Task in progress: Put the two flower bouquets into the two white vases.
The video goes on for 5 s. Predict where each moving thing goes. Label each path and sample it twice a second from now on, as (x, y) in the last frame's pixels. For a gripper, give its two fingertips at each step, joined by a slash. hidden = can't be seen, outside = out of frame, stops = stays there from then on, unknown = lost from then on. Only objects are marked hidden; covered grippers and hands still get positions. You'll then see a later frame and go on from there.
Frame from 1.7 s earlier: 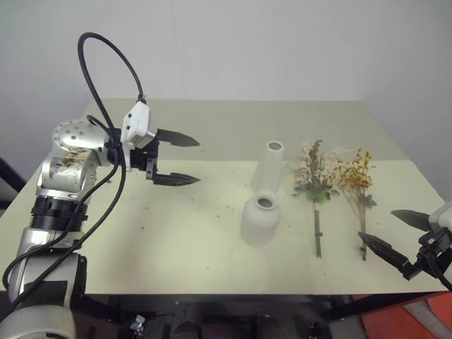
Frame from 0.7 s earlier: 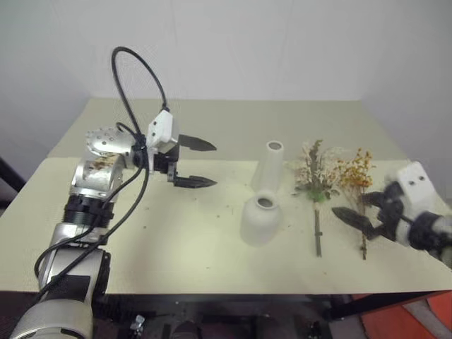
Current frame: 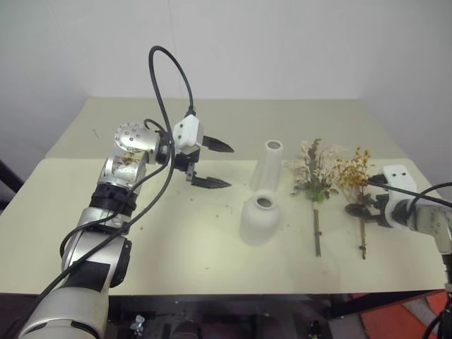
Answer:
yellow flower bouquet: (357, 192) (376, 149) (394, 105) (390, 60) (348, 52) (315, 49) (314, 57) (292, 78) (282, 93) (286, 98) (290, 99)
left gripper: (234, 151)/(232, 185) (232, 151)/(230, 185) (230, 151)/(229, 184) (229, 146)/(229, 180) (222, 146)/(224, 179) (216, 147)/(220, 179) stops
right gripper: (345, 208)/(363, 201) (368, 161)/(381, 155) (390, 113)/(399, 110) (378, 85)/(383, 83) (332, 76)/(337, 75) (296, 70)/(301, 70) (296, 78)/(301, 79) (279, 106)/(283, 106) (265, 125)/(278, 121) (263, 143)/(289, 133) (282, 167)/(303, 157)

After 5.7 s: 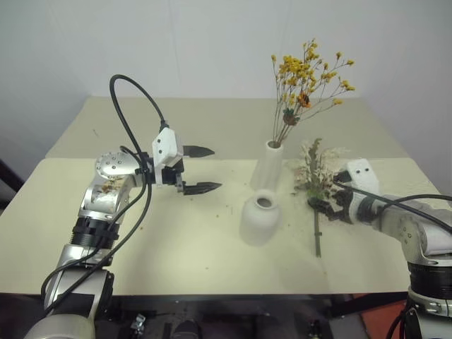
white and pink flower bouquet: (316, 187) (317, 186) (319, 184) (419, 120) (360, 71) (316, 83) (293, 103) (272, 122) (254, 138) (264, 138) (264, 138)
left gripper: (215, 153)/(222, 184) (215, 154)/(222, 186) (214, 157)/(222, 189) (222, 153)/(227, 185) (220, 162)/(223, 195) (217, 165)/(220, 199) (215, 165)/(219, 199) (213, 166)/(217, 199) (211, 166)/(216, 199) (195, 162)/(201, 194) (168, 155)/(176, 187)
right gripper: (308, 201)/(323, 191) (310, 204)/(322, 200) (317, 205)/(323, 201) (402, 126)/(408, 126) (324, 98)/(332, 99) (277, 133)/(286, 133) (266, 155)/(281, 149) (260, 171)/(281, 157) (255, 182)/(284, 165) (322, 217)/(349, 192) (406, 228)/(435, 206)

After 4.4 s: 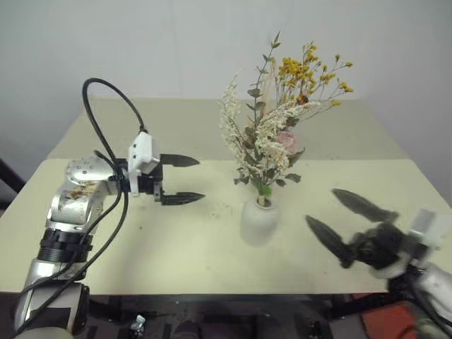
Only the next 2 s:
left gripper: (201, 163)/(206, 196) (174, 157)/(181, 188) (171, 149)/(177, 180) (180, 151)/(183, 181) (185, 155)/(187, 185)
right gripper: (306, 215)/(332, 189) (389, 225)/(418, 203) (421, 237)/(451, 216) (421, 242)/(451, 221) (420, 237)/(451, 216)

